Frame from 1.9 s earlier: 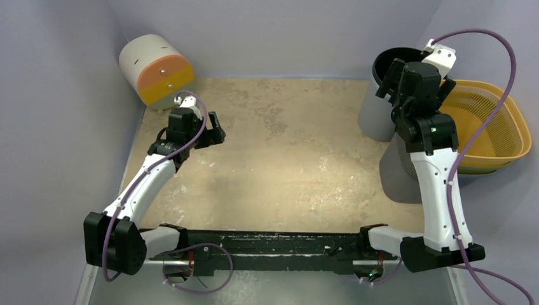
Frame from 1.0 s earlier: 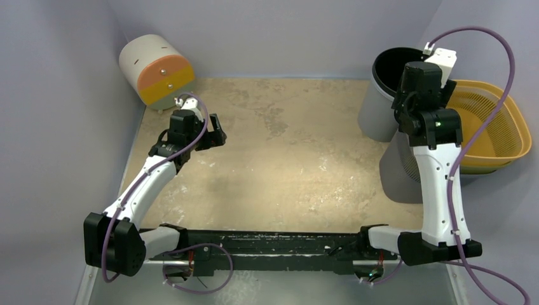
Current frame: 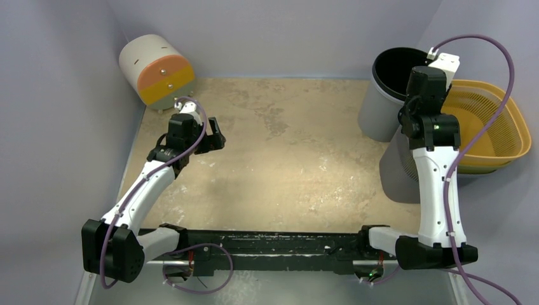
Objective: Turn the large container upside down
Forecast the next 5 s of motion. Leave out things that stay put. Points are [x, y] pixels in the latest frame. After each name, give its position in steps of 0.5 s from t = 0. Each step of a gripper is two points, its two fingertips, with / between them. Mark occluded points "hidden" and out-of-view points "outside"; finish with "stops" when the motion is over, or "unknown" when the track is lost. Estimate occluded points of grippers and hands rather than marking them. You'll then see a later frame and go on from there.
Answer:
yellow basket: [466, 132] [465, 132] [463, 140] [463, 129] [462, 109] [460, 88] [462, 63] [378, 61] [337, 62] [310, 87] [299, 99]
olive green basket: [451, 142] [450, 142] [447, 150] [436, 142] [427, 134] [419, 129] stops
grey basket: [434, 152] [433, 152] [430, 161] [415, 153] [407, 147] [403, 143] stops
robot's left gripper: [202, 143]/[224, 139] [200, 144]/[223, 140] [199, 145]/[222, 141] [199, 145]/[222, 141] [198, 146]/[222, 142] [198, 146]/[222, 142] [197, 146]/[220, 142] [188, 133]/[212, 127] [182, 123]/[207, 115] [175, 120]/[201, 111] [176, 125]/[202, 116]
robot's right gripper: [420, 104]/[431, 107] [415, 102]/[430, 106] [425, 103]/[425, 103] [429, 78]/[429, 78] [451, 74]/[451, 75] [487, 53]/[488, 53] [501, 29]/[501, 29] [391, 24]/[391, 24] [341, 30]/[342, 30] [279, 65]/[279, 65] [265, 82]/[268, 81]

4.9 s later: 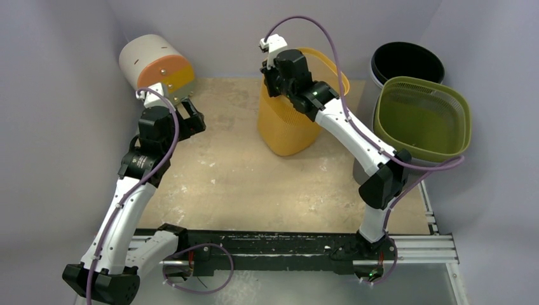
yellow basket: [299, 99] [296, 100] [294, 101] [294, 101] [294, 101] [292, 100] [289, 102] [286, 113] [285, 120] stops
robot's left gripper: [176, 124]/[202, 115] [179, 126]/[205, 118] [233, 83]/[260, 80] [292, 100]/[319, 108] [303, 90]/[326, 106] [308, 103]/[323, 117] [307, 108]/[314, 114] [298, 91]/[306, 94] [299, 92]/[315, 98] [305, 102]/[320, 114] [305, 110]/[317, 126]
robot's right gripper: [267, 80]/[268, 80] [261, 79]/[283, 69] [320, 44]/[354, 44] [375, 53]/[409, 63] [379, 64]/[411, 74] [383, 68]/[414, 78] [383, 72]/[414, 82] stops

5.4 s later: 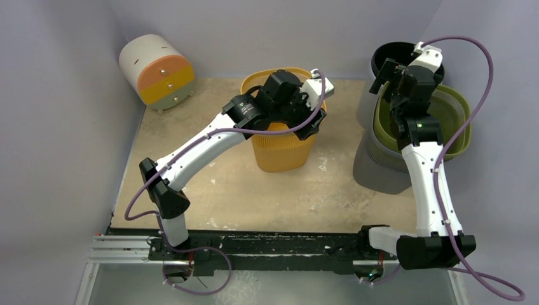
yellow basket: [283, 117] [274, 114] [277, 110] [283, 108] [286, 109] [294, 93] [296, 84] [284, 86] [272, 87] [270, 93] [270, 100]
robot's left gripper: [307, 114]/[318, 130] [305, 128]/[307, 131] [304, 119]/[305, 120] [280, 88]/[281, 88] [257, 90]/[257, 89] [254, 78]/[254, 78] [265, 83]/[265, 82] [245, 90]/[245, 89] [232, 101]/[231, 100] [234, 124]/[233, 118] [235, 132]/[234, 122]

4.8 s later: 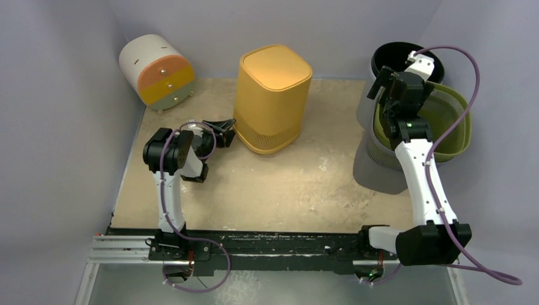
yellow basket: [272, 98] [266, 105] [266, 105] [266, 105] [269, 101] [283, 88] [286, 84] [289, 83] [310, 74] [322, 70] [322, 70]
olive green basket: [418, 127] [418, 127] [418, 127] [418, 127] [414, 126] [395, 118] [408, 121] stops
grey basket: [402, 142] [402, 142] [402, 142] [402, 142] [399, 141] [388, 134] [395, 136] stops
robot's left gripper: [236, 128]/[235, 119] [233, 139]/[234, 129] [211, 141]/[221, 130] [230, 148]/[241, 139] [241, 148]/[252, 138] [244, 119]/[255, 109] [237, 100]/[248, 92] [238, 107]/[249, 100] [276, 105]/[286, 99] [270, 114]/[281, 109] [247, 132]/[258, 128]
robot's right gripper: [380, 86]/[408, 97] [379, 86]/[407, 96] [377, 86]/[406, 95] [375, 78]/[404, 86] [350, 82]/[378, 85] [327, 93]/[355, 92] [344, 91]/[373, 93] [351, 88]/[382, 92] [357, 88]/[389, 93] [357, 91]/[388, 95] [360, 96]/[379, 98]

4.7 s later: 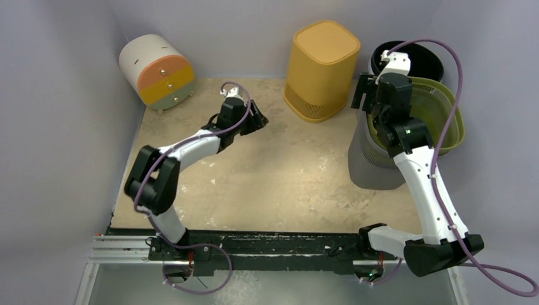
olive green basket: [410, 123] [410, 123] [422, 121] [434, 118] [455, 102] [469, 85] [375, 61] [305, 78] [301, 102] [306, 111] [302, 114]
robot's left gripper: [255, 125]/[267, 120] [242, 137]/[254, 133] [238, 146]/[250, 143] [234, 142]/[246, 138] [232, 150]/[244, 146] [230, 152]/[242, 149] [215, 124]/[228, 120] [201, 120]/[215, 115] [195, 122]/[209, 117] [195, 124]/[211, 119] [229, 95]/[243, 94]
robot's right gripper: [360, 93]/[386, 96] [363, 98]/[374, 99] [372, 99]/[372, 99] [402, 76]/[402, 76] [442, 58]/[442, 58] [500, 42]/[501, 42] [391, 11]/[392, 11] [298, 44]/[298, 43] [269, 87]/[269, 86] [263, 96]/[278, 90] [306, 71]/[338, 70]

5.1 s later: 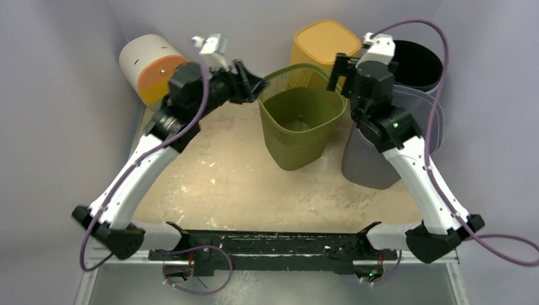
olive green basket: [301, 115] [301, 115] [301, 115] [301, 115] [292, 113] [282, 120] [277, 128] [273, 135] [277, 119] [285, 125] [281, 122]
robot's left gripper: [255, 81]/[268, 82] [317, 94]/[330, 100] [334, 101]/[348, 111] [331, 110]/[343, 119] [332, 114]/[334, 115] [278, 109]/[280, 109] [248, 100]/[249, 100] [235, 110]/[235, 110] [236, 101]/[235, 101] [247, 94]/[246, 94] [237, 101]/[236, 100]
robot's right gripper: [335, 71]/[368, 76] [378, 89]/[407, 101] [391, 89]/[419, 103] [388, 92]/[415, 105] stops

